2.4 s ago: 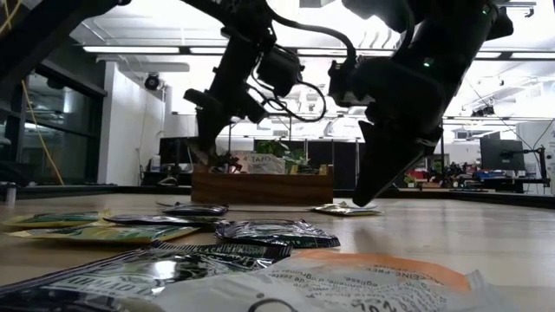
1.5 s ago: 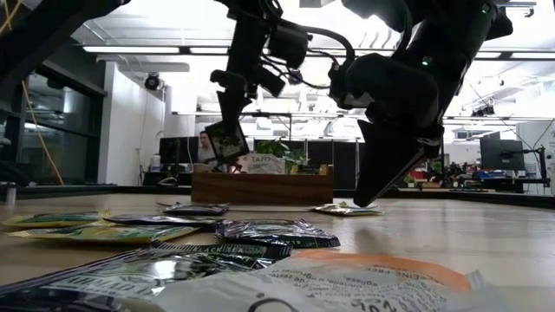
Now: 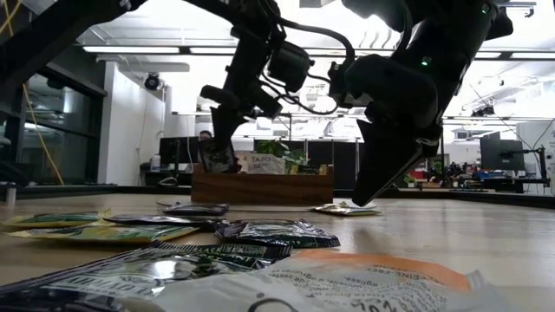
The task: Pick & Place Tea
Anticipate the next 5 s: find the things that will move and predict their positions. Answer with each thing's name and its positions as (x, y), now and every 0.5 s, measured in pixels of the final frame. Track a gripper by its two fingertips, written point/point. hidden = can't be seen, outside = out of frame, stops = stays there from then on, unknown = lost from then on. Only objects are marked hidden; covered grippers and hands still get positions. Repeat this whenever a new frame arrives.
dark foil tea packet: (218, 157) (221, 159) (225, 162) (227, 163) (227, 163) (227, 163) (227, 163) (227, 163) (228, 164) (228, 165) (228, 169)
robot's left gripper: (215, 138)/(215, 138) (216, 137)/(212, 137) (219, 132)/(213, 135) (226, 127)/(222, 130) (222, 133)/(218, 134) (225, 131)/(220, 128) (234, 92)/(231, 86) (221, 128)/(218, 120) (214, 157)/(213, 155) (225, 162)/(225, 162) (233, 158)/(233, 158)
robot's right gripper: (356, 204)/(356, 204) (355, 203)/(356, 203) (355, 203)/(356, 203) (357, 204)/(357, 204) (361, 206)/(361, 206) (366, 209)/(366, 209) (365, 208)/(365, 208) (364, 206)/(364, 206) (361, 205)/(361, 205) stops

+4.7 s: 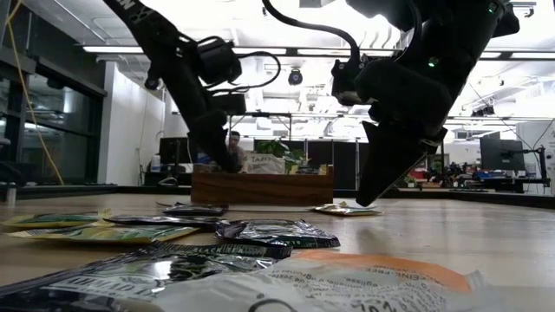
robot's left gripper: (230, 161)/(230, 161) (233, 146)/(233, 146) (203, 116)/(203, 116) (179, 131)/(179, 131) (173, 152)/(173, 152) (172, 152)/(172, 152) (172, 153)/(172, 153) (167, 176)/(167, 176) (166, 185)/(180, 165) (163, 194)/(183, 171) (171, 191)/(191, 166)
robot's right gripper: (359, 204)/(360, 204) (359, 203)/(359, 203) (343, 194)/(343, 194) (249, 111)/(249, 111) (196, 158)/(196, 158) (208, 181)/(208, 181) (210, 206)/(210, 206) (213, 217)/(213, 217) stops

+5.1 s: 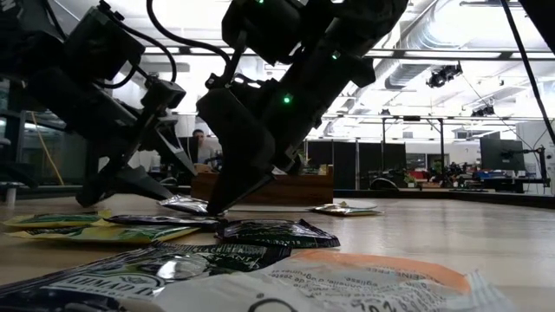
dark foil tea packet: (193, 205) (193, 203) (193, 201) (196, 198) (197, 198) (198, 194) (206, 173) (215, 152) (220, 147) (223, 159) (226, 168)
robot's left gripper: (172, 193)/(192, 168) (182, 191)/(203, 166) (189, 197)/(207, 175) (198, 187)/(199, 186) (199, 187)/(199, 187) (207, 166)/(207, 166) (212, 106)/(212, 106) (219, 114)/(219, 114) (222, 115)/(222, 115) (231, 127)/(231, 127) (228, 143)/(228, 143)
robot's right gripper: (211, 216)/(211, 216) (209, 215)/(209, 215) (210, 216)/(210, 216) (213, 219)/(213, 219) (216, 212)/(216, 212) (248, 154)/(251, 155) (296, 182)/(298, 182) (288, 180)/(291, 181) stops

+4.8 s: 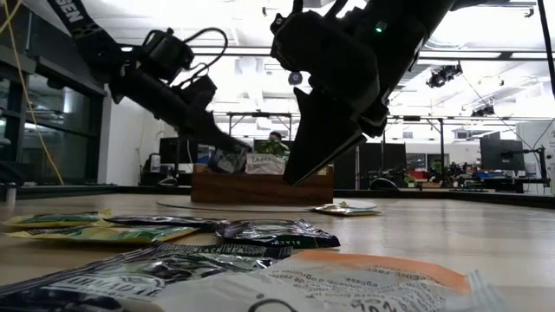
dark foil tea packet: (227, 166) (225, 173) (223, 180) (223, 181) (223, 182) (223, 182) hidden hidden hidden hidden hidden
dark foil tea packet: (165, 222) (165, 222) (165, 222) (165, 222) (165, 222) (165, 222) (165, 222) (164, 222) (167, 219) (185, 212) (188, 211)
shiny black tea packet: (277, 233) (277, 233) (277, 233) (277, 233) (277, 233) (277, 233) (277, 233) (274, 232) (265, 231) (260, 231) (260, 231)
robot's left gripper: (232, 137)/(232, 137) (231, 139)/(231, 139) (228, 141)/(231, 140) (227, 124)/(231, 121) (214, 118)/(214, 114) (152, 117)/(151, 113) (136, 111)/(135, 105) (149, 131)/(148, 125) (146, 132)/(145, 124) (154, 128)/(154, 120) (156, 185)/(161, 178)
robot's right gripper: (286, 180)/(289, 180) (285, 179)/(288, 179) (285, 179)/(288, 179) (288, 182)/(291, 182) (285, 180)/(286, 181) (225, 134)/(225, 134) (193, 163)/(193, 163) (194, 192)/(194, 192) (214, 238)/(214, 238) (227, 235)/(227, 235) (229, 233)/(229, 233)

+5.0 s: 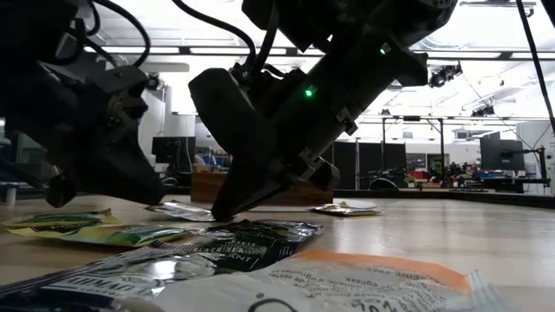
dark foil tea packet: (188, 211) (188, 211) (186, 210) (185, 209) (183, 207) (186, 190) (180, 143) (167, 105) stops
robot's left gripper: (156, 185)/(161, 178) (153, 190)/(163, 175) (157, 196)/(177, 168) (162, 194)/(178, 173) (168, 186)/(169, 185) (175, 178)/(175, 178) (151, 108)/(151, 108) (142, 82)/(142, 82) stops
robot's right gripper: (229, 233)/(229, 233) (229, 233)/(229, 233) (221, 228)/(221, 228) (215, 224)/(215, 224) (213, 222)/(214, 222) (222, 175)/(224, 176) (229, 137)/(236, 139) (198, 92)/(203, 95) (199, 66)/(209, 75) (194, 74)/(208, 92) (185, 85)/(200, 103)

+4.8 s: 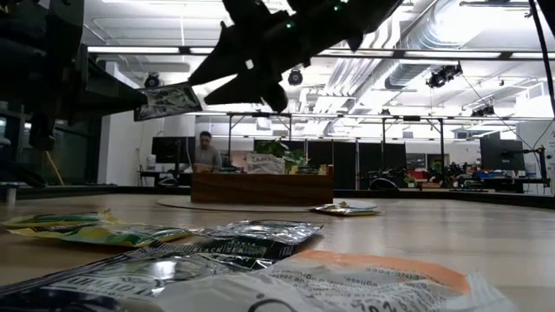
dark foil tea packet: (167, 101) (167, 101) (167, 103) (168, 105) (184, 127) (212, 114) (229, 97) (231, 109) (228, 129) (231, 140) (229, 154)
robot's left gripper: (142, 82)/(142, 82) (142, 83)/(142, 83) (143, 82)/(143, 82) (143, 84)/(143, 83) (139, 92)/(147, 74) (137, 101)/(148, 83) (136, 118)/(145, 101) (138, 120)/(147, 105) (150, 142)/(162, 129) (149, 144)/(161, 132) (148, 146)/(159, 135)
robot's right gripper: (189, 80)/(203, 98) (184, 86)/(197, 103) (185, 94)/(191, 102) (187, 98)/(187, 98) (190, 104)/(190, 104) (227, 111)/(227, 111) (245, 70)/(245, 70) (236, 96)/(236, 96) (229, 104)/(229, 104) (240, 125)/(240, 125) (238, 142)/(238, 142)

